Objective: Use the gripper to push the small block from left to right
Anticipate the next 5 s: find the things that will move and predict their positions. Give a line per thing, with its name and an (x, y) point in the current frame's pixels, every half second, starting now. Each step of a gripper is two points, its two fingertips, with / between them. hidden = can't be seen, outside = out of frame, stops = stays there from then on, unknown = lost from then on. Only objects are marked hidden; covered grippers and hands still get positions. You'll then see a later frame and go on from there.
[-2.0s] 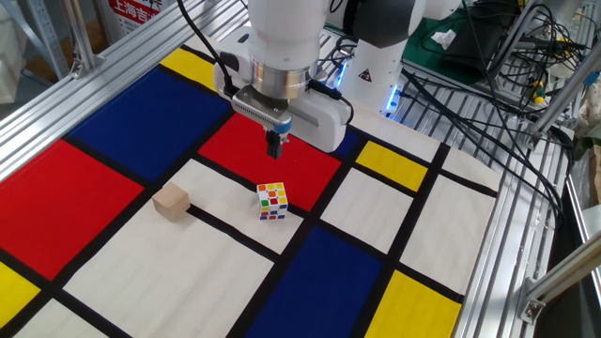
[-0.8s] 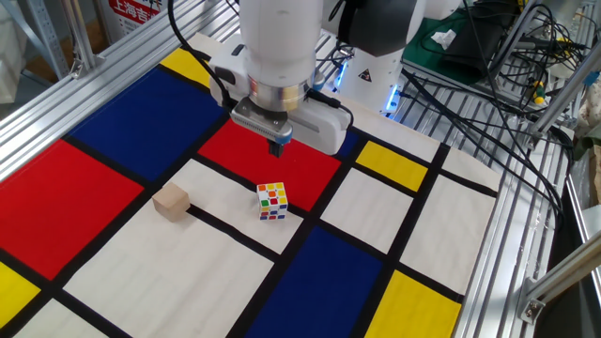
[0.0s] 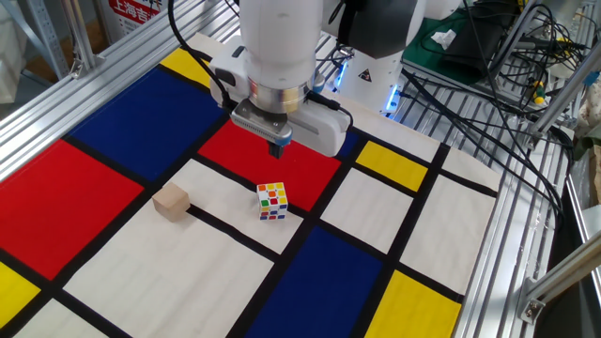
gripper: (277, 155)/(277, 155) (277, 157)/(277, 157) (277, 158)/(277, 158) (273, 163)/(273, 163) (259, 165)/(259, 165) (244, 161)/(244, 161) (230, 156)/(230, 156) (213, 149)/(213, 149) stops

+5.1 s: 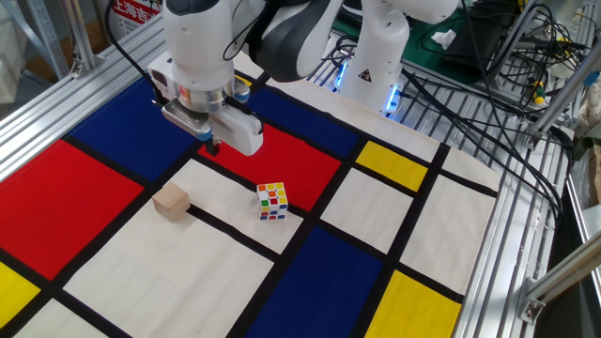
gripper: (214, 153)/(214, 153) (215, 153)/(215, 153) (210, 158)/(210, 158) (183, 167)/(183, 167) (155, 163)/(155, 163) (155, 167)/(155, 167) (155, 168)/(155, 168) (144, 182)/(144, 182) (145, 188)/(145, 188) (148, 189)/(148, 189) (155, 192)/(155, 192)

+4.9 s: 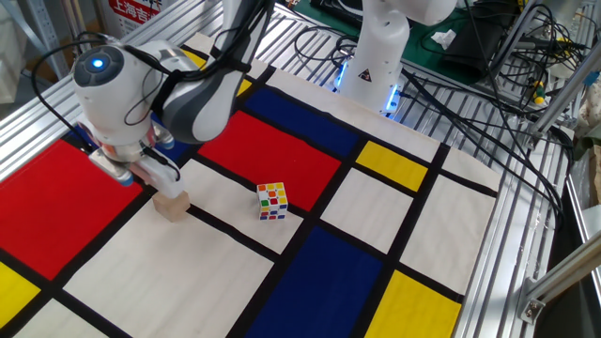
small wooden block: (171, 202) (172, 202) (175, 205) (181, 209) (187, 214) (189, 216) stops
gripper: (152, 191)/(152, 191) (159, 193)/(159, 193) (164, 194)/(164, 194) (171, 196)/(171, 196) (179, 197)/(179, 197) (178, 198)/(178, 198) (173, 199)/(173, 199) (175, 200)/(175, 200) (174, 199)/(174, 199) (174, 210)/(174, 210) (177, 212)/(177, 212)

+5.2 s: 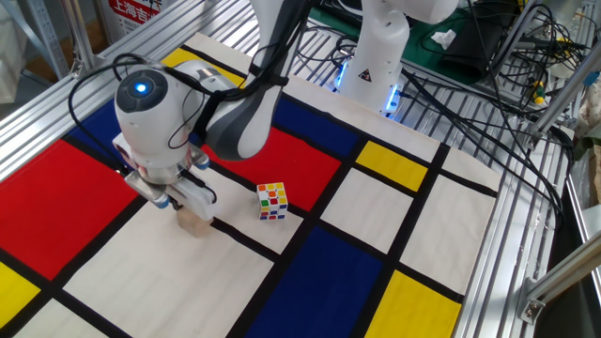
small wooden block: (194, 219) (199, 222) (205, 227) (211, 231) (215, 233) (218, 235) stops
gripper: (182, 210)/(182, 210) (184, 213)/(184, 213) (194, 220)/(194, 220) (199, 224)/(199, 224) (206, 226)/(206, 226) (204, 230)/(204, 230) (203, 230)/(203, 230) (203, 230)/(203, 230) (202, 230)/(202, 230) (203, 230)/(203, 230) (207, 233)/(207, 233)

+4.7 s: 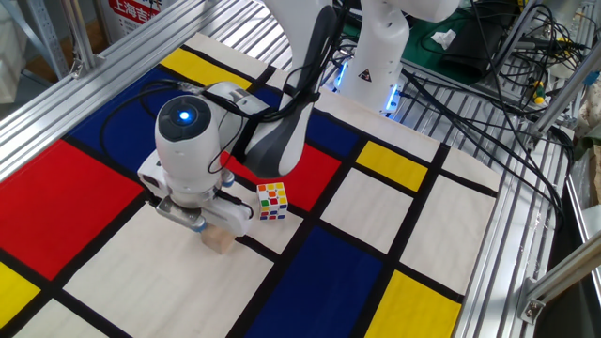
small wooden block: (219, 236) (224, 238) (234, 241) (245, 245) (269, 254) (282, 260) (293, 264) (296, 271) (304, 274) (309, 275) (310, 277)
gripper: (203, 230)/(203, 230) (209, 233)/(209, 233) (220, 236)/(220, 236) (230, 237)/(230, 237) (257, 245)/(257, 245) (272, 249)/(272, 249) (281, 251)/(281, 251) (287, 259)/(287, 259) (299, 259)/(299, 259) (303, 259)/(303, 259) (294, 261)/(294, 261)

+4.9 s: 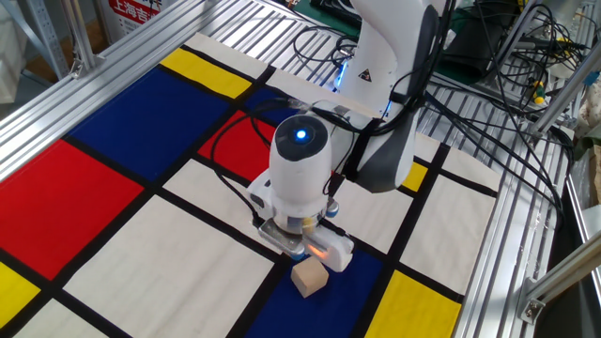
gripper: (296, 260)/(296, 260) (289, 262)/(289, 262) (284, 259)/(284, 259) (288, 263)/(288, 263) (292, 266)/(292, 266) (300, 265)/(300, 265) (302, 265)/(302, 265) (295, 259)/(295, 259) (269, 231)/(269, 231) (262, 222)/(262, 222) (245, 200)/(245, 200)

